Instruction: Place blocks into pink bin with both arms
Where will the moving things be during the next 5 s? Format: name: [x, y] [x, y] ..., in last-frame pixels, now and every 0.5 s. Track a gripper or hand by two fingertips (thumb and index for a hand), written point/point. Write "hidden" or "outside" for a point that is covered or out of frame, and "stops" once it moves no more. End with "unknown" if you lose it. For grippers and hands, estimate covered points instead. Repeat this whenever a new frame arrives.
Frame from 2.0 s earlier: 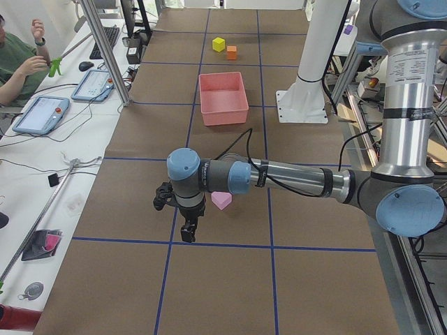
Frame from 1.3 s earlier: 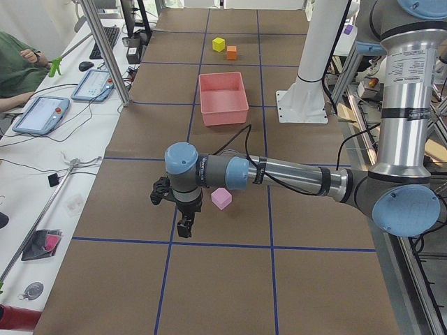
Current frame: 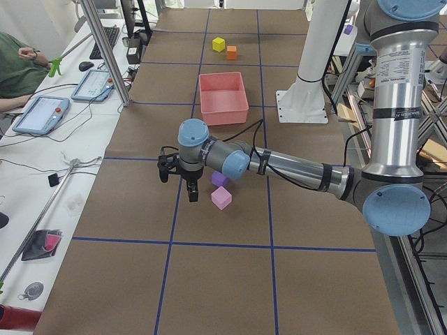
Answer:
pink block: [221, 198] [221, 198] [221, 198] [221, 198] [221, 198] [221, 198] [221, 198] [219, 197] [217, 195] [214, 193] [212, 159]
robot's left gripper: [192, 200]/[189, 179] [203, 207]/[193, 188] [213, 203]/[202, 187] [221, 205]/[211, 190] [224, 205]/[213, 190] [224, 203]/[214, 188] [226, 203]/[216, 189] [229, 204]/[219, 190] [229, 205]/[221, 195] [222, 198]/[216, 189] [203, 162]/[197, 154]

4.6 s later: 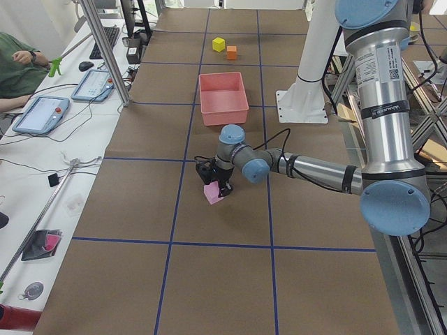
pink block: [214, 193] [212, 154] [210, 115] [209, 78] [213, 80] [213, 80] [214, 80] [216, 83] [218, 86] [219, 93] hidden
human hand with wristwatch on the right: [17, 53]/[13, 57] [21, 45]/[18, 46] [24, 37]/[22, 36] [28, 30]/[26, 26] [23, 53]/[20, 57] [23, 54]/[20, 58] [22, 54]/[19, 58] [22, 53]/[19, 58] [22, 53]/[19, 57] [9, 41]/[6, 44] [4, 35]/[0, 37]
robot's left gripper: [220, 197]/[214, 187] [200, 153]/[194, 145] [199, 105]/[194, 98] [215, 82]/[210, 75] [219, 83]/[213, 76] [219, 83]/[214, 77] [219, 83]/[214, 77] [221, 84]/[216, 77] [223, 83]/[217, 77] [225, 82]/[217, 72] [224, 86]/[219, 75]
robot's right gripper: [220, 7]/[221, 3] [220, 8]/[220, 4] [218, 21]/[220, 17] [221, 40]/[222, 35] [226, 49]/[227, 43] [229, 51]/[229, 44] [231, 55]/[230, 48] [231, 56]/[231, 49] [231, 56]/[231, 49] [230, 53]/[229, 49] [223, 47]/[223, 43]

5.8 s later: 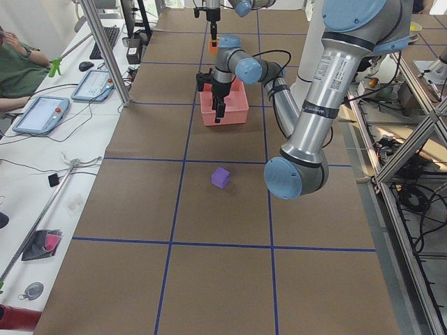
orange block: [214, 47] [217, 57] [221, 66] [222, 71] [222, 76] [223, 80] [223, 80] [223, 81] [223, 86] [223, 95] [223, 105]
robot's left gripper: [217, 122]/[214, 110] [221, 147]/[216, 134] [218, 161]/[207, 149] [218, 171]/[205, 160] [222, 174]/[208, 164] [224, 176]/[210, 167] [227, 181]/[213, 172] [229, 181]/[214, 172] [230, 181]/[216, 172] [230, 181]/[216, 172] [227, 181]/[217, 175]
robot's right gripper: [214, 47]/[214, 44] [218, 59]/[217, 54] [221, 70]/[220, 65] [222, 78]/[221, 73] [223, 82]/[222, 76] [223, 83]/[222, 77] [223, 84]/[222, 78] [224, 84]/[222, 78] [224, 85]/[222, 79] [226, 88]/[224, 81] [226, 89]/[224, 81]

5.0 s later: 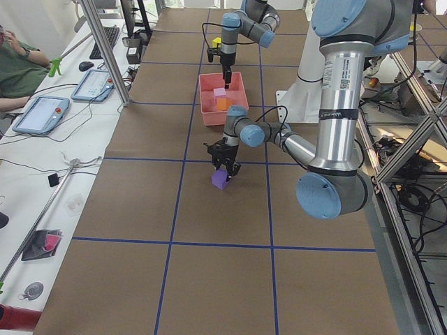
purple block: [221, 179] [213, 166] [211, 147] [218, 119] [224, 91] [227, 97] [230, 105] [233, 110] stops
orange block: [223, 105] [219, 108] stops
human hand with wristwatch on the right: [6, 33]/[2, 32] [6, 33]/[2, 32] [6, 33]/[3, 32] [6, 33]/[4, 30] [7, 33]/[5, 29] [13, 34]/[12, 30] [20, 35]/[20, 30] [24, 36]/[26, 31] [22, 36]/[26, 30] [20, 37]/[23, 31] [19, 38]/[20, 31]
robot's left gripper: [227, 181]/[217, 175] [223, 175]/[214, 169] [212, 147]/[203, 140] [218, 107]/[210, 100] [229, 95]/[224, 88] [234, 93]/[230, 87] [233, 94]/[230, 87] [234, 93]/[229, 83] stops
robot's right gripper: [226, 89]/[224, 81] [225, 88]/[223, 79] [215, 75]/[215, 66] [204, 53]/[204, 45] [205, 40]/[202, 32] [210, 33]/[204, 25] [215, 32]/[209, 25] [220, 32]/[213, 25] [220, 36]/[212, 30] [220, 38]/[213, 33] [222, 41]/[214, 36]

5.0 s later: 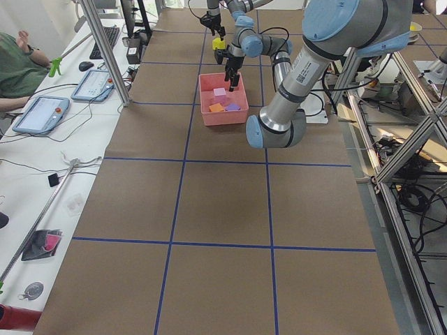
yellow block: [219, 45] [217, 42] [216, 40] [214, 38] [210, 41] [208, 46] [216, 63] [225, 81] [232, 92] [236, 97] [236, 97]
human hand with wristwatch on the right: [19, 38]/[20, 31] [21, 35]/[21, 30] [22, 33]/[21, 28] [24, 30]/[22, 26] [26, 23]/[25, 18] [28, 17]/[27, 11] [25, 18]/[25, 11] [22, 18]/[23, 11] [16, 23]/[15, 16] [8, 31]/[3, 26] [7, 32]/[3, 26]
robot's left gripper: [231, 92]/[227, 83] [230, 92]/[227, 82] [230, 92]/[227, 82] [228, 89]/[225, 79] [216, 104]/[216, 94] [202, 119]/[206, 109] [186, 145]/[196, 134] [181, 167]/[192, 154] [181, 173]/[191, 159] [179, 176]/[188, 162] [171, 187]/[183, 171]
robot's right gripper: [222, 41]/[214, 36] [224, 44]/[216, 39] [223, 46]/[217, 42] [218, 39]/[214, 37] [207, 31]/[205, 28] [211, 51]/[211, 47] [224, 77]/[223, 72] [230, 87]/[229, 82] [228, 84]/[227, 76] [211, 52]/[211, 44] [209, 23]/[206, 16]

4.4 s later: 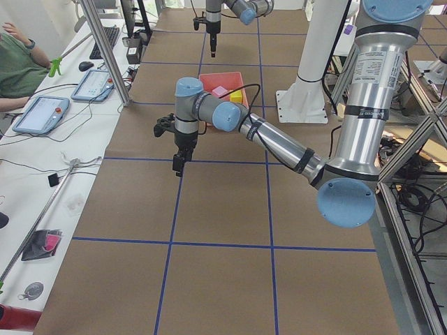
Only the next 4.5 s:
robot's left gripper: [179, 176]/[188, 162] [172, 184]/[184, 168] [168, 218]/[180, 197] [172, 242]/[183, 218] [183, 257]/[193, 232] stops
robot's right gripper: [213, 57]/[213, 50] [209, 26]/[206, 19] [217, 9]/[215, 4] [217, 8]/[217, 3] [217, 5]/outside stops

